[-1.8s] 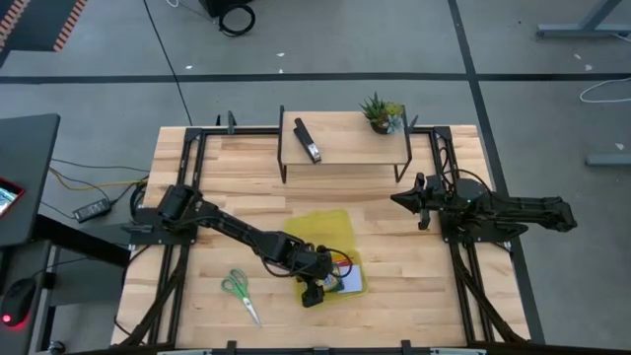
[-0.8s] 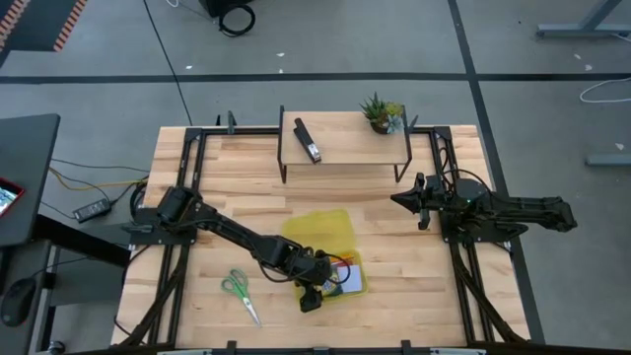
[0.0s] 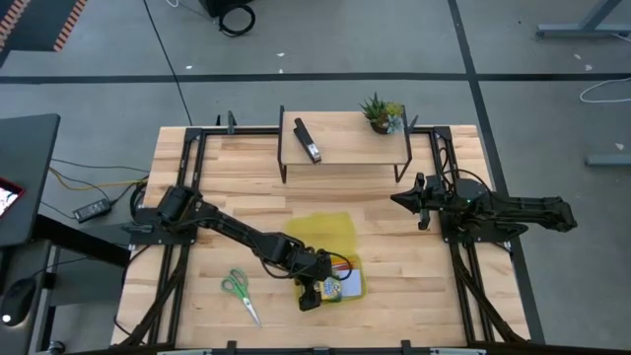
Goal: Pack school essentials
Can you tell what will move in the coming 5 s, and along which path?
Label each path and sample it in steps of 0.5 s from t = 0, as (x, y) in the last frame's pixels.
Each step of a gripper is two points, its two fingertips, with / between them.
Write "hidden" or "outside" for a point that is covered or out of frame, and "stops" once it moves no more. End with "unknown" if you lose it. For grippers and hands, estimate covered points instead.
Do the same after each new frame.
robot's left gripper: (319, 280)/(321, 303) (319, 279)/(321, 304) (317, 270)/(319, 297) (289, 272)/(284, 300) (276, 269)/(268, 295) (245, 264)/(235, 286) (235, 265)/(223, 282) (238, 272)/(227, 286) (239, 273)/(230, 284) stops

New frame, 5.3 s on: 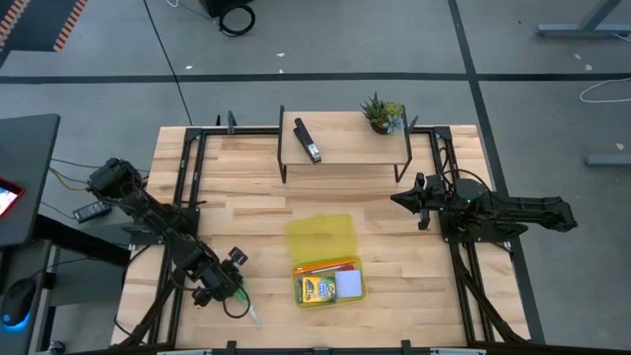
green-handled scissors: (241, 294) (241, 294) (242, 293) (254, 291) (267, 289) (280, 287) (311, 276) (324, 271) (322, 271) stops
robot's left gripper: (236, 279)/(231, 285) (236, 280)/(232, 284) (235, 280)/(232, 284) (235, 278)/(232, 282) (240, 280)/(237, 285) (266, 276)/(264, 281) (304, 273)/(306, 278) (306, 276)/(308, 281) (302, 272)/(308, 285) (309, 268)/(312, 279) (296, 258)/(298, 263)

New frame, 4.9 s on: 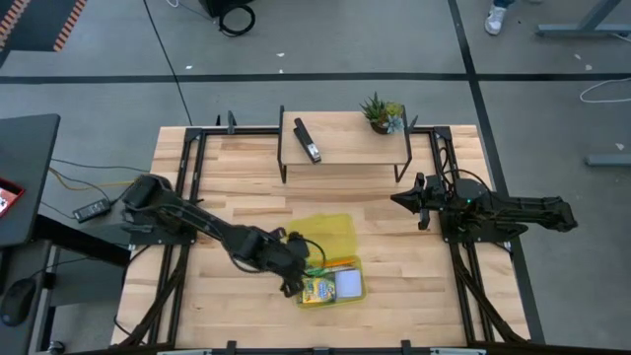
robot's left gripper: (301, 262)/(303, 268) (283, 242)/(283, 242) (266, 209)/(266, 209) (257, 202)/(257, 203) (251, 209)/(251, 209) (255, 203)/(255, 206) (256, 209)/(256, 211) stops

